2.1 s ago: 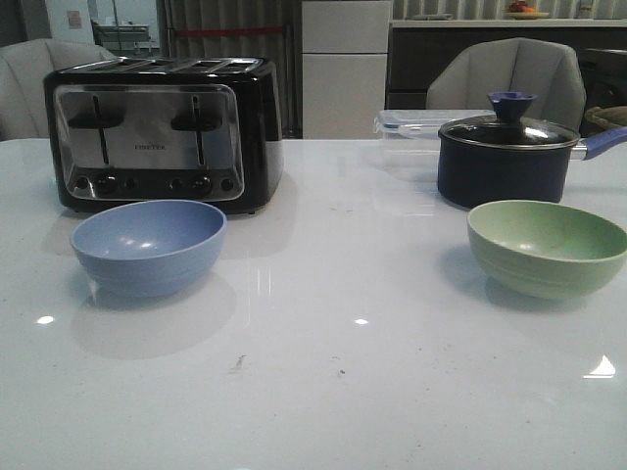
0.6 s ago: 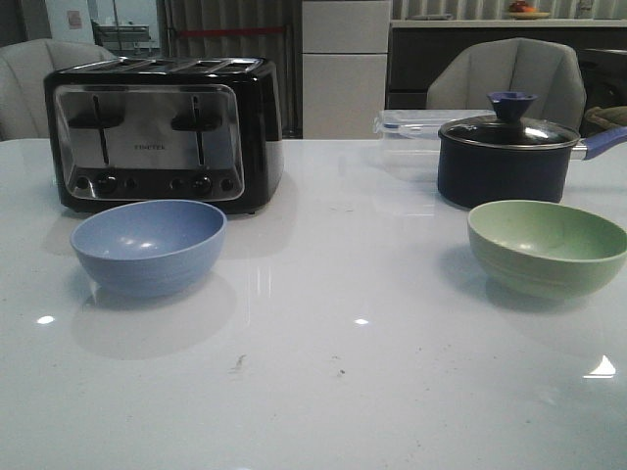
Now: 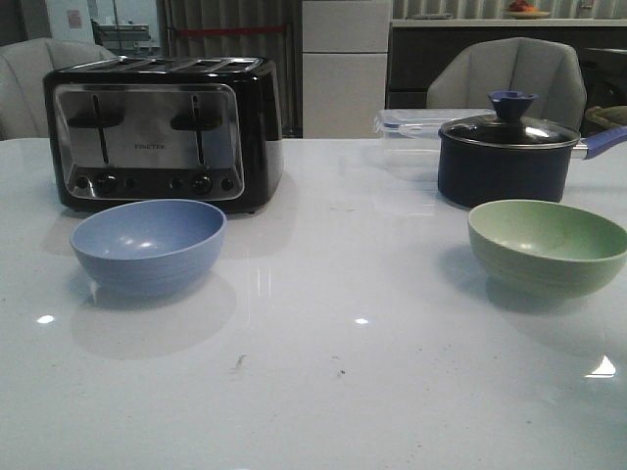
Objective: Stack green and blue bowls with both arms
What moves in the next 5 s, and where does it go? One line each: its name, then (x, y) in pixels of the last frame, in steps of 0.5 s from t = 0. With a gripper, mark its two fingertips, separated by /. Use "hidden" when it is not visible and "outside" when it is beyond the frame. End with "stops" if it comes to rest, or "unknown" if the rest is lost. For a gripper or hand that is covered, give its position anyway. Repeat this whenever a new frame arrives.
green bowl: (548, 249) (548, 249) (545, 247) (492, 199) (364, 237) (310, 290) (312, 304) stops
blue bowl: (148, 248) (148, 248) (148, 248) (148, 248) (148, 248) (148, 248) (148, 248) (148, 248) (147, 247) (180, 208) (249, 189)
robot's left gripper: outside outside outside outside outside outside outside outside/(30, 186) (80, 258)/(114, 258) (103, 209)/(116, 209) (239, 186)/(252, 187)
robot's right gripper: outside outside (590, 242)/outside (586, 206)/(608, 207) (383, 213)/(401, 211) (358, 283)/(385, 277) (353, 173)/(400, 161) (487, 97)/(538, 84) (515, 71)/(566, 59) stops

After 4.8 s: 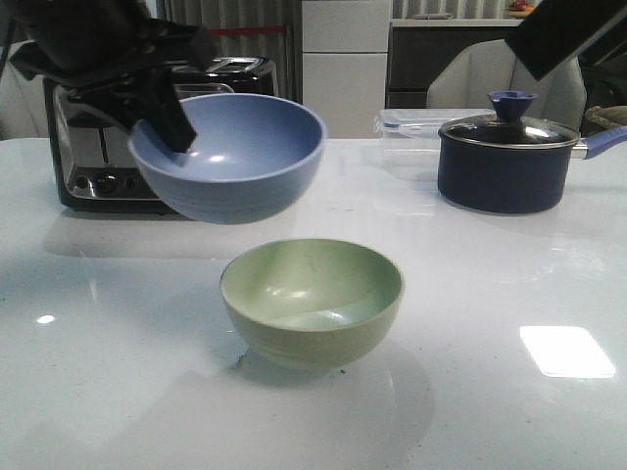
blue bowl: (227, 158) (280, 232) (309, 272) stops
robot's left gripper: (176, 155)/(189, 155) (260, 238)/(275, 242) (236, 186)/(282, 197) (48, 46)/(99, 58) outside outside outside outside outside outside outside
robot's right gripper: (516, 71)/(567, 58) (517, 71)/(568, 58) (518, 71)/(569, 58) outside outside outside outside outside outside outside outside

